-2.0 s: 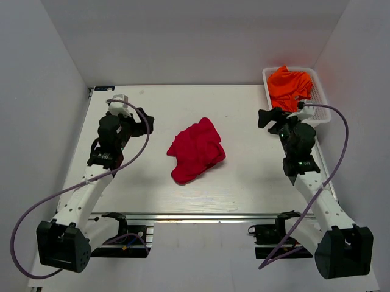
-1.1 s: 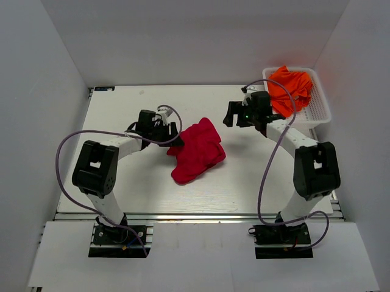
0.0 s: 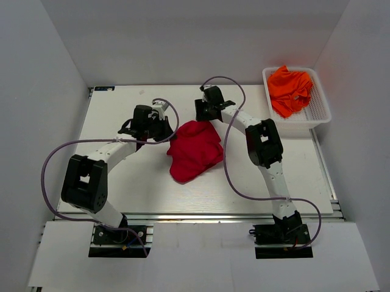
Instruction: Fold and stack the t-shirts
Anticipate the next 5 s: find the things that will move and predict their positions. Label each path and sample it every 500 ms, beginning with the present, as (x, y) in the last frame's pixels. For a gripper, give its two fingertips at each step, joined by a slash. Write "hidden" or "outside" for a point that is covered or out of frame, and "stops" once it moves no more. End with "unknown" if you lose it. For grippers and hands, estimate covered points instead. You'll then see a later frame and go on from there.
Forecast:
red t-shirt: (195, 150) (193, 139) (188, 105) (185, 105) (191, 129) (183, 154) (176, 164) (176, 164) (176, 164) (178, 163) (188, 158)
robot's left gripper: (176, 136)/(176, 136) (172, 125)/(172, 125) (145, 79)/(145, 79) (118, 60)/(118, 60) (119, 60)/(119, 60) (148, 114)/(148, 114) (134, 116)/(151, 113) (147, 127)/(163, 126) (149, 145)/(165, 142) stops
robot's right gripper: (197, 119)/(206, 118) (209, 108)/(209, 108) (249, 47)/(249, 47) (287, 25)/(287, 25) (294, 13)/(294, 13) (204, 74)/(204, 74) (194, 97)/(210, 92) (230, 153)/(249, 152) (241, 184)/(251, 185) (255, 159)/(255, 159) (270, 141)/(270, 141)

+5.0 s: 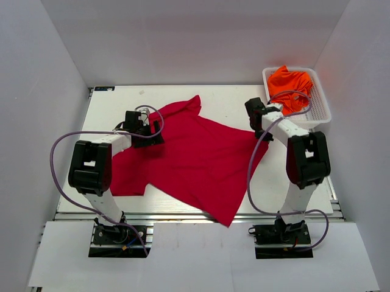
red t-shirt: (188, 158) (188, 157) (188, 157) (191, 154) (193, 159) (193, 159) (192, 157) (187, 150) (185, 148) (185, 149) (197, 158)
robot's left gripper: (147, 145)/(163, 142) (147, 138)/(163, 136) (149, 132)/(164, 129) (154, 157)/(170, 153) (152, 119)/(169, 116) (157, 120)/(167, 122) (161, 116)/(161, 116) (151, 97)/(155, 99) (120, 103)/(137, 103) (130, 115)/(147, 114) (143, 118)/(159, 117)
robot's right gripper: (270, 141)/(270, 141) (252, 127)/(270, 130) (232, 154)/(249, 157) (240, 129)/(256, 134) (226, 133)/(242, 133) (229, 142)/(245, 142) (229, 145)/(245, 145) (230, 146)/(246, 146) (231, 144)/(247, 144) (237, 146)/(254, 149) (246, 162)/(263, 166)

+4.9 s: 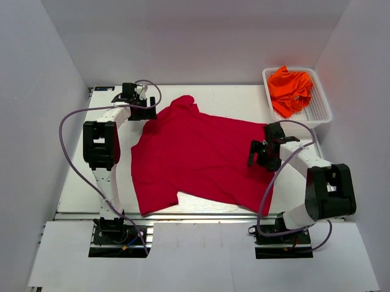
red t-shirt: (197, 158) (197, 158) (197, 158) (197, 158) (197, 161) (197, 162) (197, 162) (197, 162) (194, 158) (189, 149) (182, 140)
robot's left gripper: (141, 119)/(157, 118) (149, 130)/(165, 130) (150, 147)/(166, 145) (149, 152)/(165, 149) (150, 171)/(165, 165) (148, 166)/(163, 160) (154, 113)/(170, 109) (168, 112)/(182, 112) (158, 109)/(173, 108) (144, 100)/(159, 97) (138, 94)/(153, 91)
robot's right gripper: (248, 166)/(266, 170) (221, 119)/(236, 119) (190, 103)/(199, 101) (190, 107)/(196, 106) (189, 110)/(194, 109) (187, 110)/(194, 108) (200, 86)/(218, 82) (246, 128)/(264, 132) (242, 126)/(258, 130) (228, 108)/(242, 111) (225, 98)/(239, 98)

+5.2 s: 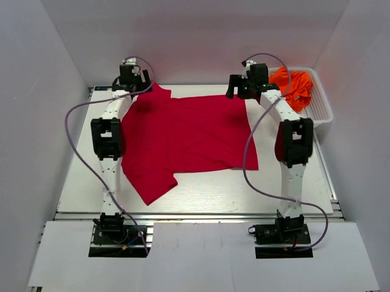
red t-shirt: (180, 137) (180, 137) (180, 137) (180, 137) (180, 137) (180, 137) (181, 138) (185, 137) (187, 131) (184, 128) (183, 126)
robot's left gripper: (135, 91)/(150, 88) (148, 149)/(165, 144) (139, 203)/(156, 196) (145, 199)/(153, 196) (150, 199)/(150, 199) (153, 193)/(153, 193) (151, 199)/(151, 199) (162, 169)/(162, 169) (154, 133)/(154, 133) (141, 124)/(141, 124) (144, 120)/(144, 120)
robot's right gripper: (227, 95)/(242, 95) (238, 124)/(255, 129) (237, 125)/(253, 129) (238, 128)/(254, 132) (253, 146)/(268, 153) (249, 166)/(259, 170) (258, 173)/(258, 173) (253, 165)/(253, 165) (250, 141)/(250, 141) (251, 128)/(251, 128) (252, 126)/(252, 126)

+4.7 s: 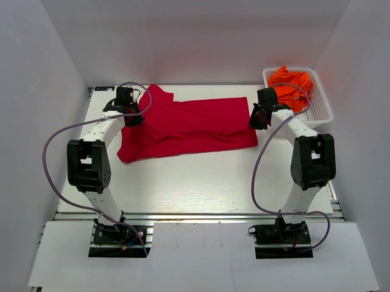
red t-shirt: (183, 127) (183, 125) (183, 125) (183, 133) (182, 144) (182, 147) (182, 147) (182, 147) (182, 146) (185, 144) (185, 144)
robot's left gripper: (140, 122)/(140, 122) (139, 119)/(153, 115) (135, 127)/(151, 121) (133, 152)/(149, 145) (132, 164)/(148, 155) (147, 157)/(162, 152) (148, 162)/(157, 160) (153, 157)/(153, 157) (162, 142)/(162, 142) (158, 129)/(173, 132) (151, 146)/(168, 146)
robot's right gripper: (251, 127)/(251, 127) (247, 122)/(253, 124) (237, 121)/(254, 126) (232, 136)/(247, 142) (231, 159)/(246, 163) (230, 153)/(245, 156) (230, 155)/(245, 158) (232, 155)/(247, 158) (232, 156)/(247, 158) stops

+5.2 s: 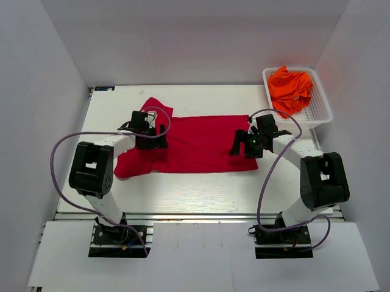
red t-shirt: (185, 144) (185, 144) (184, 142) (184, 142) (181, 156) stops
robot's left gripper: (151, 148)/(167, 146) (149, 136)/(165, 134) (145, 129)/(161, 126) (135, 162)/(152, 156) (124, 184)/(141, 173) (119, 135)/(137, 125) (134, 113)/(150, 108) (147, 110)/(147, 110) (149, 112)/(149, 112) (145, 113)/(145, 113) (141, 119)/(141, 119)
robot's right gripper: (230, 154)/(245, 157) (230, 154)/(245, 157) (234, 150)/(250, 152) (230, 151)/(245, 154) (233, 161)/(249, 164) (237, 130)/(253, 133) (236, 118)/(252, 121) (236, 118)/(253, 120) (238, 121)/(254, 124) (246, 123)/(246, 123) (245, 122)/(245, 122)

